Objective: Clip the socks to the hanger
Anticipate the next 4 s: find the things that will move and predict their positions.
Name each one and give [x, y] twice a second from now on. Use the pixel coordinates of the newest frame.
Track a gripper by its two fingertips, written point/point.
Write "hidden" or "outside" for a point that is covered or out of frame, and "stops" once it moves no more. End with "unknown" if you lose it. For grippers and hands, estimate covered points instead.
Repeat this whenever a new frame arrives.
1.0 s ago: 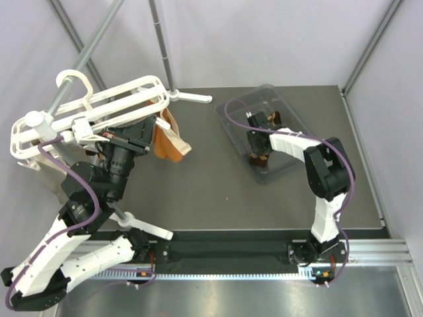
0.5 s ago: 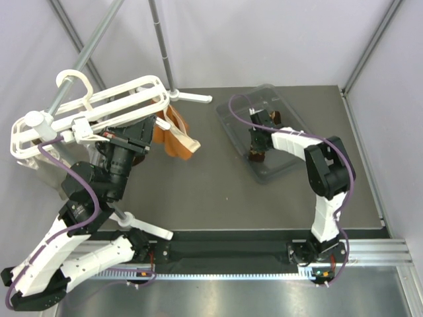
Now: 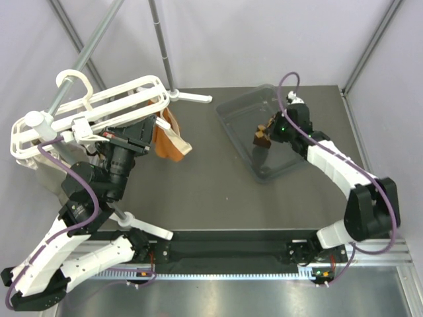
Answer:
brown argyle sock: [264, 134] [235, 136] [210, 132] [192, 129] [185, 130] [180, 130] [177, 133] [167, 144] [145, 164]
white clip hanger: [91, 119] [91, 119] [91, 119] [91, 118] [92, 118] [92, 118] [91, 117] [87, 117] [80, 117]
robot's left gripper: [153, 116]/[154, 116] [153, 116]/[154, 116] [153, 116]/[154, 116] [154, 116]/[154, 116] [154, 116]/[154, 116] [154, 116]/[155, 115] [153, 120]/[156, 117] [149, 129]/[157, 124] [146, 147]/[154, 143]
robot's right gripper: [265, 132]/[265, 132] [236, 122]/[236, 122] [206, 109]/[206, 109] [189, 113]/[189, 113] [182, 113]/[182, 113] [179, 112]/[179, 112] [174, 111]/[174, 111] [167, 113]/[169, 113] [178, 132]/[193, 127]

